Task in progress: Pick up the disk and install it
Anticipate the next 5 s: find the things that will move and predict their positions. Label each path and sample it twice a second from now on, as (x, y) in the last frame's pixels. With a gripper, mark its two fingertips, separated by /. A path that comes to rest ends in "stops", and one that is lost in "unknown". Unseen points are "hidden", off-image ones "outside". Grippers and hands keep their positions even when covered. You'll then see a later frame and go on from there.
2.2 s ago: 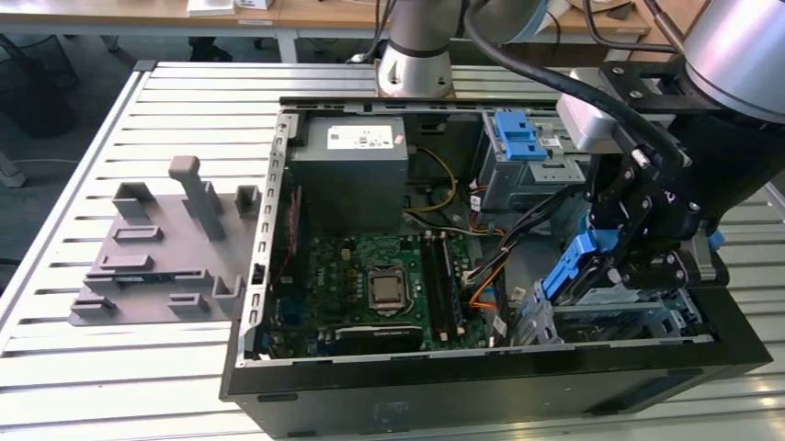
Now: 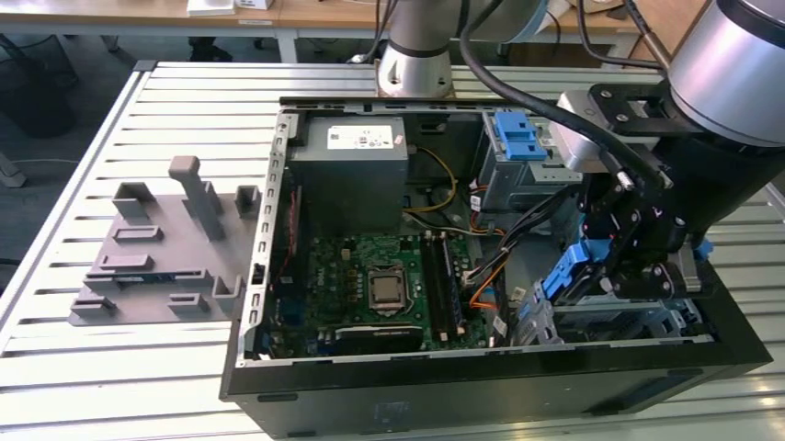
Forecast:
hard disk in blue caddy: (607, 284) (607, 284) (605, 286) (603, 288) (601, 290) (600, 292) (598, 293) (595, 297) (584, 312) stops

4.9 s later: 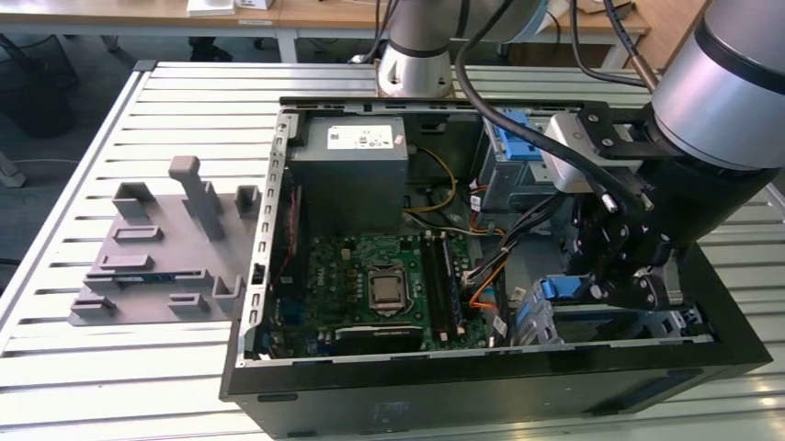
gripper: (575, 272)/(586, 300) (579, 282)/(582, 290) (580, 286)/(580, 286) (580, 286)/(580, 287) (580, 286)/(580, 287) (582, 286)/(582, 287) (595, 285)/(595, 286) (600, 282)/(600, 283) (603, 279)/(603, 280) (608, 276)/(608, 276) (610, 272)/(611, 273)

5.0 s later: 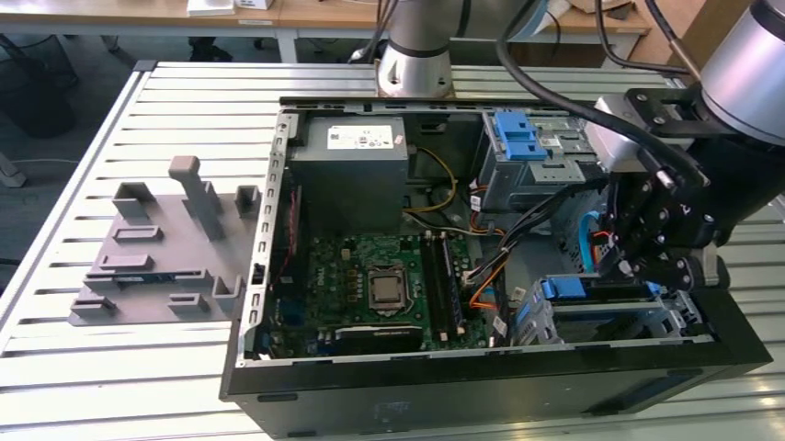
gripper: (610, 272)/(611, 273) (613, 268)/(614, 268) (616, 263)/(616, 264) (618, 259)/(619, 259) (621, 254)/(621, 255) (622, 249)/(622, 249) (623, 245)/(624, 245) (623, 244)/(623, 245) (622, 242)/(626, 249) stops

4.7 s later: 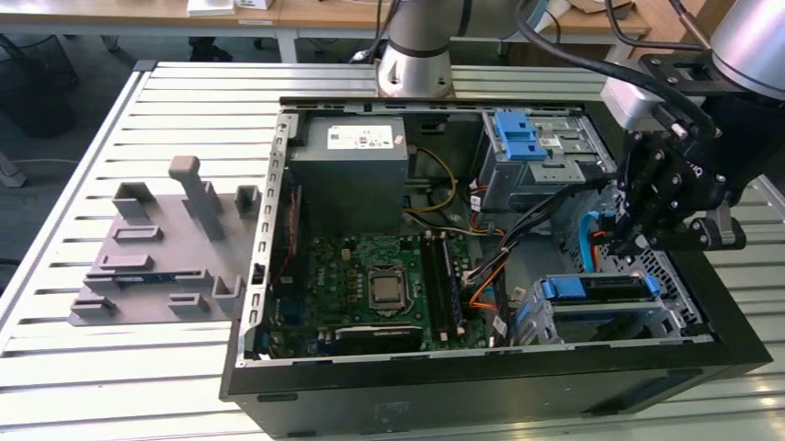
gripper: (621, 239)/(627, 252) (619, 238)/(626, 251) (619, 239)/(625, 252) (620, 243)/(627, 256) (623, 248)/(626, 254) (625, 252)/(628, 258) (624, 254)/(627, 260) (623, 256)/(626, 262) (625, 260)/(628, 266) (625, 265)/(628, 271) (625, 267)/(627, 273)

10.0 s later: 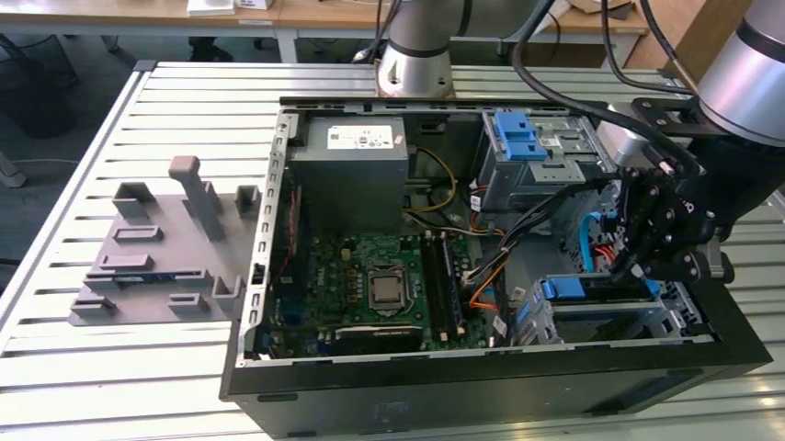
gripper: (622, 275)/(625, 281) (622, 275)/(624, 281) (621, 270)/(627, 283) (626, 266)/(632, 278) (627, 268)/(631, 275) (629, 271)/(629, 272) (629, 271)/(629, 272) (627, 271)/(628, 272) (628, 270)/(628, 270) (633, 265)/(633, 265) (637, 261)/(637, 261)

